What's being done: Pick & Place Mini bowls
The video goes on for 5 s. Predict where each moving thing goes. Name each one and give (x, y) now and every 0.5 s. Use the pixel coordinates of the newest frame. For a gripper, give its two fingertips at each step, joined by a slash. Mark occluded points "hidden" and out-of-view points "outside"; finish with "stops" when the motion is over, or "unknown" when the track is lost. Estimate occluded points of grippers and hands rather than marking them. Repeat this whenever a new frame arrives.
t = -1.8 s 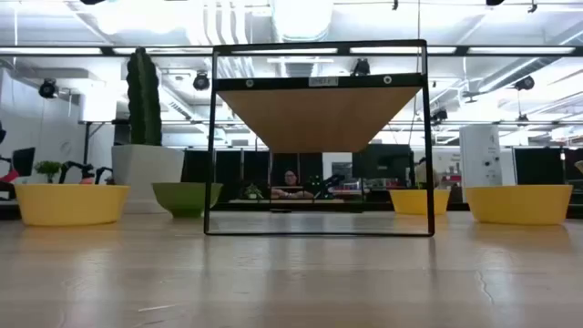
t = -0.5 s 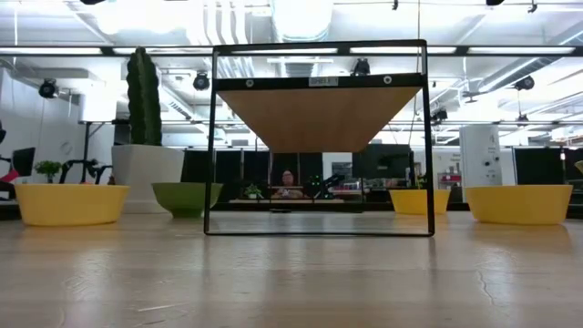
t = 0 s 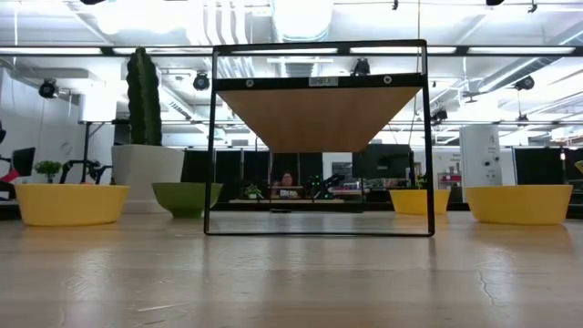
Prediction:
green mini bowl: hidden hidden hidden hidden hidden hidden hidden hidden hidden (537, 3) (437, 8)
robot's right gripper: outside outside outside outside/(565, 4) outside outside outside outside outside outside outside

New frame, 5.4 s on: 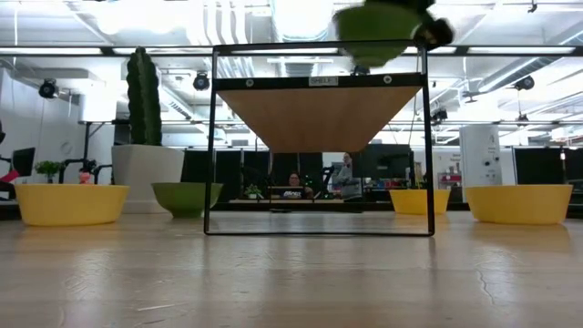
robot's left gripper: outside outside outside outside outside outside (177, 68)/(186, 54) (157, 123)/(171, 116) (145, 152)/(159, 150) (146, 174)/(160, 173) (149, 192)/(163, 192)
robot's right gripper: (394, 49)/(394, 49) (343, 107)/(343, 107) (333, 120)/(333, 121) (337, 119)/(338, 119) (333, 115)/(341, 120) (336, 65)/(345, 74) outside outside outside outside outside

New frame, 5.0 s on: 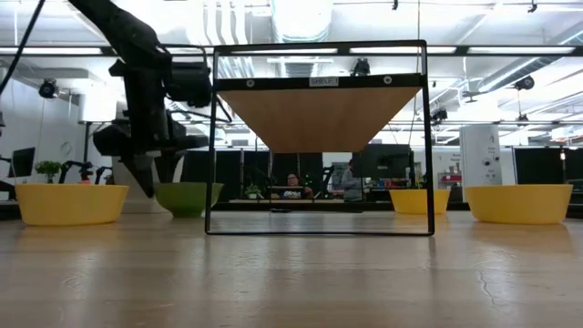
green mini bowl: (187, 200) (197, 159) (207, 119) (230, 63) (256, 45) (272, 49) (280, 46) (288, 42) (295, 40) (302, 39) (306, 42)
robot's left gripper: (149, 192)/(163, 192) (167, 186)/(168, 186) (185, 131)/(185, 131) (210, 66)/(210, 66) (235, 65)/(235, 65) (254, 61)/(254, 61) (258, 56)/(258, 56) (262, 40)/(263, 38) (267, 33)/(273, 25) (273, 26)/(279, 17) (267, 16)/(273, 9)
robot's right gripper: outside outside outside outside (303, 4)/(315, 24) (299, 15)/(314, 36) (307, 27)/(317, 39) (314, 33)/(316, 35) (322, 41)/(322, 41) (330, 42)/(330, 42) (331, 44)/(331, 44)

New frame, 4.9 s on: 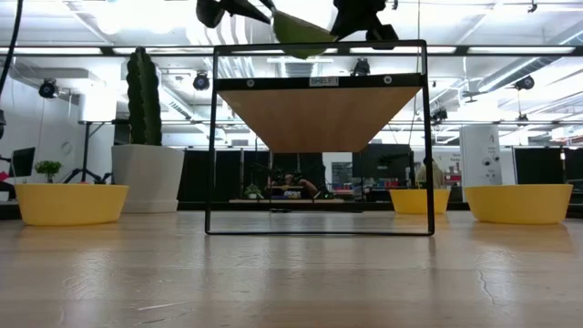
green mini bowl: (303, 36) (316, 67) hidden hidden hidden hidden hidden hidden hidden hidden hidden
robot's left gripper: (268, 19)/(274, 12) outside outside outside outside outside (230, 20)/(236, 10) stops
robot's right gripper: (330, 41)/(330, 41) (342, 65)/(342, 65) (338, 92)/(338, 92) (341, 106)/(341, 106) (342, 108)/(342, 108) (334, 100)/(342, 105) (335, 84)/(341, 89) (339, 97)/(339, 97) (343, 103)/(343, 103) (340, 89)/(340, 89) (333, 85)/(333, 85)

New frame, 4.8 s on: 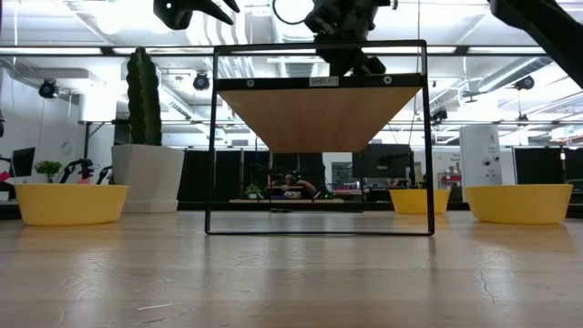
robot's left gripper: (231, 21)/(237, 12) (231, 20)/(237, 11) (231, 20)/(237, 11) (231, 20)/(237, 11) (209, 6)/outside outside outside outside outside outside outside
robot's right gripper: (332, 82)/(332, 82) (336, 96)/(336, 96) (327, 86)/(327, 87) (331, 93)/(331, 93) (309, 30)/(309, 30) outside outside outside outside outside outside

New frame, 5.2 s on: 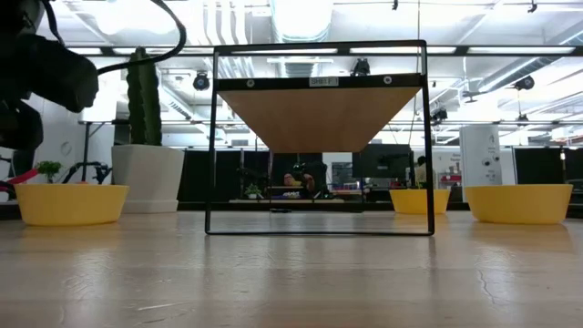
green mini bowl: hidden (2, 159) hidden hidden (261, 16) (277, 22) (290, 30) (297, 23) (306, 40) (316, 63) hidden
robot's left gripper: outside outside outside outside (231, 17)/(231, 17) (252, 21)/(252, 21) (264, 20)/(264, 20) (271, 6)/outside (256, 2)/outside outside outside
robot's right gripper: outside outside outside outside outside (300, 11)/(309, 25) (309, 29)/(311, 31) (315, 36)/(316, 36) (322, 43)/(322, 43) (337, 70)/(337, 70) (334, 101)/(334, 101)

